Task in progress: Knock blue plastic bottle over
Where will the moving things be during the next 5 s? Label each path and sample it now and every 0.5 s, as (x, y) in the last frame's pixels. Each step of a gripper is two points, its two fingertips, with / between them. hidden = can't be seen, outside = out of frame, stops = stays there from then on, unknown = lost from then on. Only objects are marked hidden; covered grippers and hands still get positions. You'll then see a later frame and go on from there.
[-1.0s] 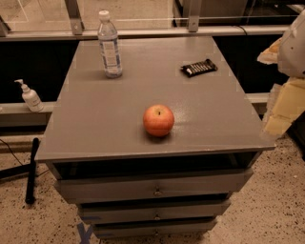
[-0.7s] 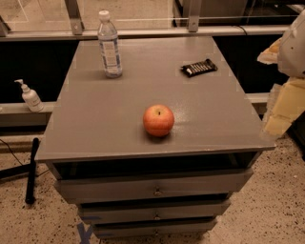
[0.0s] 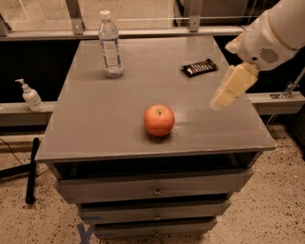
clear plastic bottle with blue label: (110, 46) (110, 46) (110, 46) (110, 46) (110, 46) (110, 46) (110, 46) (110, 46) (112, 46) (122, 41) (131, 37)
robot gripper: (214, 106)/(227, 47) (181, 83)/(202, 36) (170, 75)/(193, 32) (158, 77)/(182, 34) (143, 75)/(167, 35) (127, 73)/(151, 37) (112, 72)/(136, 39) (107, 66)/(119, 46) (108, 64)/(116, 49) (119, 61)/(125, 46) (131, 57)/(135, 42)

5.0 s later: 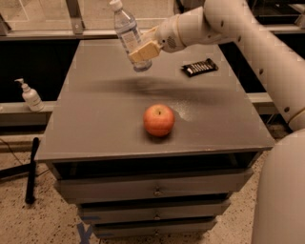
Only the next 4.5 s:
clear plastic bottle with blue label: (131, 37) (140, 53) (149, 68) (154, 79) (150, 81) (145, 80) (144, 81) stops
robot gripper: (131, 57)/(135, 42) (145, 69)/(148, 55) (158, 82)/(160, 68) (166, 90)/(167, 78) (163, 93)/(163, 80) (157, 92)/(158, 79) (158, 91)/(163, 71) (163, 91)/(173, 61) (168, 91)/(183, 50) (186, 85)/(209, 44)

